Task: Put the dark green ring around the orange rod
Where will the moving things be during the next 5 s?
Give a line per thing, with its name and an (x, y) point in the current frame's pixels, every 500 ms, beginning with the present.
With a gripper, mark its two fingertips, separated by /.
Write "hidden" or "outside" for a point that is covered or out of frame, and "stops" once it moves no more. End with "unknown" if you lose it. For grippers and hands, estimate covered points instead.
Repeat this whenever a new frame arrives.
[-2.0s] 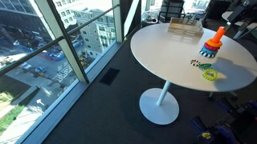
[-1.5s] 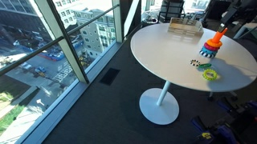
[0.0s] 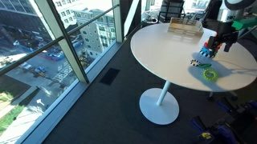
dark green ring: (205, 66) (205, 66) (205, 66) (205, 66) (205, 66) (205, 66) (204, 66) (205, 62) (206, 55) (210, 43) (216, 31)
gripper: (226, 52)/(212, 55) (225, 57)/(211, 60) (221, 60)/(208, 63) (215, 62)/(203, 66) (212, 64)/(199, 67) (210, 64)/(198, 68) (207, 65)/(198, 68) (206, 63)/(198, 65) (208, 55)/(199, 57) (214, 43)/(204, 45) (220, 31)/(209, 33)

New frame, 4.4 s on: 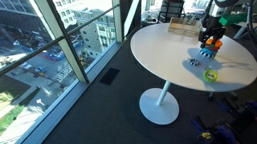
dark green ring: (209, 46) (214, 34) (220, 22) (223, 23) (226, 24) (228, 25) (226, 26) (225, 27) (226, 28) stops
gripper: (212, 46)/(203, 48) (219, 34)/(208, 35) (225, 24)/(213, 25) (232, 23)/(220, 24) (235, 25)/(222, 26) (236, 26)/(223, 26) (232, 27)/(219, 27) (231, 28)/(218, 27) (233, 29)/(220, 28) stops

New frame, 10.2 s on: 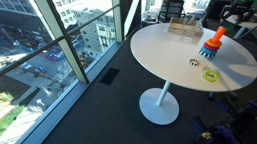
dark green ring: (228, 26) (226, 27) (225, 27) (224, 25) (224, 25) (223, 27) (219, 33) (215, 41) stops
gripper: (233, 28)/(221, 26) (232, 29)/(220, 27) (231, 29)/(219, 27) (230, 27)/(218, 26) (230, 27)/(218, 25) (228, 29)/(216, 27) (227, 31)/(216, 29) (232, 31)/(215, 30) (237, 28)/(220, 28) (247, 16)/(228, 19) (255, 4)/(237, 8)

